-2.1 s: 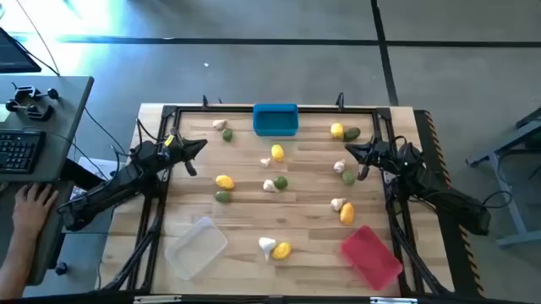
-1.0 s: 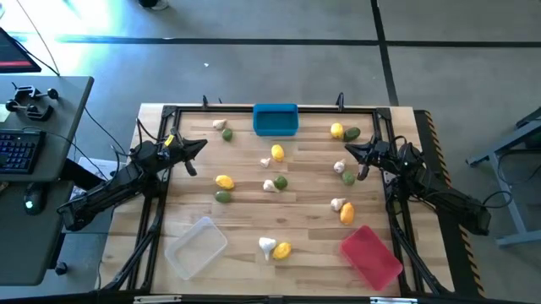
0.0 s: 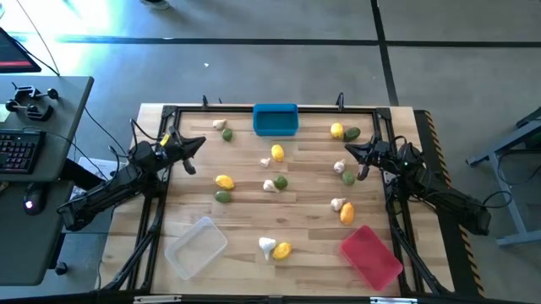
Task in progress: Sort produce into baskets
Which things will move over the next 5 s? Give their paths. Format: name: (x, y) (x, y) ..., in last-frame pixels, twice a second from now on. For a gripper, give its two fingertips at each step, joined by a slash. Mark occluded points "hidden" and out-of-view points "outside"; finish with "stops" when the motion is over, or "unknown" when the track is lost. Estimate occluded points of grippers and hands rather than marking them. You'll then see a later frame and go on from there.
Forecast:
yellow lemon: (225, 182) (225, 182) (225, 182) (225, 182) (225, 182) (225, 182) (227, 178) (228, 176) (229, 175) (220, 201) (210, 229)
robot's left gripper: (206, 139)/(206, 139) (206, 144)/(206, 144) (216, 166)/(216, 166) (230, 170)/(229, 175) (227, 182)/(227, 182) (225, 176)/(222, 186) (226, 169)/(223, 180) (229, 169)/(226, 180) (231, 171)/(229, 179) (224, 200)/(222, 207) (205, 235)/(208, 242)

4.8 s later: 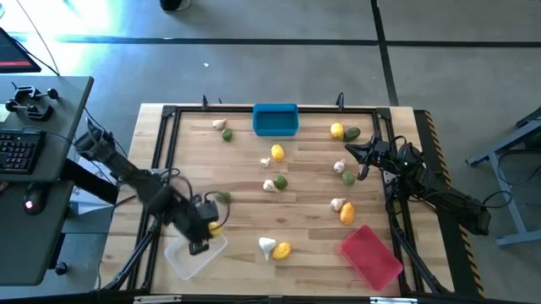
robot's left gripper: (210, 227)/(212, 234) (202, 230)/(207, 235) (200, 228)/(207, 237) (202, 226)/(208, 237) (229, 184)/(230, 185) (267, 155)/(267, 155) (277, 152)/(275, 156) (282, 148)/(277, 159) (281, 148)/(275, 157) (281, 147)/(275, 156) (282, 156)/(279, 161)

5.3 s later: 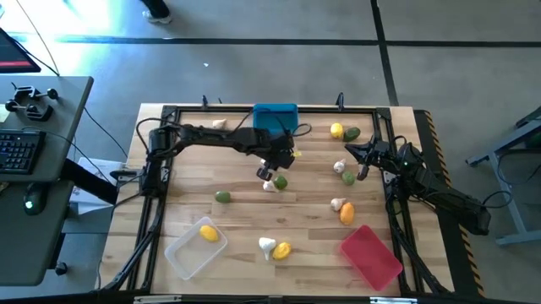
robot's left gripper: (284, 159)/(281, 164) (259, 178)/(257, 183) (223, 229)/(223, 236) (198, 240)/(199, 246) (197, 240)/(196, 246) (198, 235)/(197, 246) (210, 227)/(210, 228) (253, 195)/(253, 195) (262, 162)/(262, 162) (266, 153)/(266, 153) (264, 145)/(264, 145)
robot's right gripper: (345, 146)/(345, 146) (345, 146)/(345, 146) (345, 146)/(345, 146) (345, 146)/(345, 146) (345, 146)/(345, 146) (345, 146)/(345, 146) (345, 146)/(345, 146) (345, 146)/(345, 146) (347, 142)/(347, 142) (346, 138)/(349, 136) (339, 137)/(350, 132)

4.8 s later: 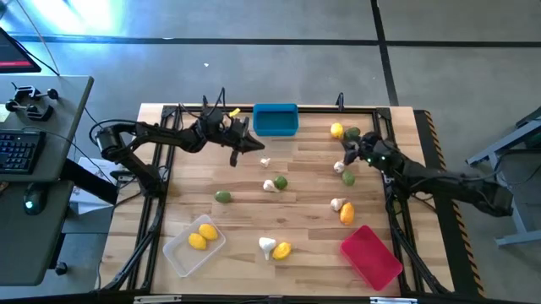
yellow lemon: (336, 130) (336, 130) hidden hidden (317, 131) (297, 148) (285, 162) (283, 167) (279, 170) (270, 174) (261, 178)
robot's left gripper: (265, 147)/(265, 147) (263, 140)/(263, 140) (261, 141)/(261, 141) (261, 141)/(261, 141) (260, 139)/(260, 139) (266, 150)/(265, 153) (275, 154)/(271, 166) (280, 159)/(276, 171) (280, 162)/(276, 174) (285, 166)/(281, 177) (277, 166)/(274, 173)
robot's right gripper: (341, 141)/(350, 136) (334, 136)/(345, 130) (328, 134)/(340, 129) (326, 136)/(333, 132) (314, 140)/(318, 136) (292, 158)/(293, 153) (286, 171)/(286, 166) (286, 177)/(286, 171) (285, 177)/(285, 171) (285, 178)/(285, 172) (285, 174)/(286, 163)

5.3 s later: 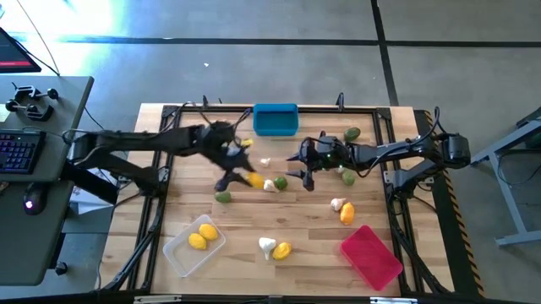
yellow lemon: (255, 180) hidden hidden hidden hidden (187, 257) stops
robot's left gripper: (256, 175)/(253, 182) (202, 224)/(200, 231) (183, 246)/(181, 253) (178, 245)/(175, 253) (180, 242)/(176, 255) (176, 245)/(173, 256) (213, 223)/(213, 223) (248, 192)/(248, 192) (250, 170)/(250, 170) (250, 164)/(250, 164) (250, 164)/(250, 164)
robot's right gripper: (287, 174)/(287, 161) (287, 175)/(288, 163) (288, 175)/(288, 163) (288, 176)/(289, 164) (288, 176)/(289, 164) (289, 176)/(289, 164) (289, 171)/(289, 169) (289, 170)/(289, 169) (296, 174)/(296, 174) (320, 198)/(324, 192) (342, 213)/(354, 211)

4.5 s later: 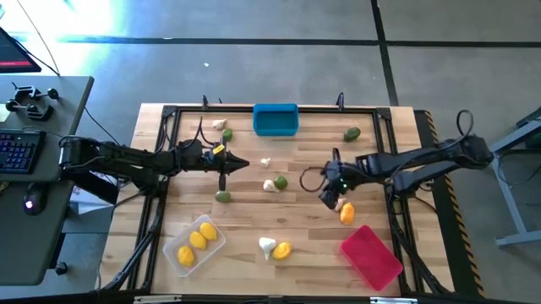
orange-yellow lemon: (347, 214) (347, 214) (347, 214) (347, 214) (343, 210) (319, 194) hidden hidden (316, 188) (280, 167) (264, 156)
robot's right gripper: (320, 198)/(324, 192) (342, 213)/(354, 211) (343, 211)/(355, 209) (342, 211)/(354, 209) (342, 212)/(351, 210) (314, 191)/(319, 188) (300, 186)/(305, 182) (300, 189)/(309, 181) (304, 191)/(308, 186) (270, 173)/(273, 167) (258, 158)/(259, 151)

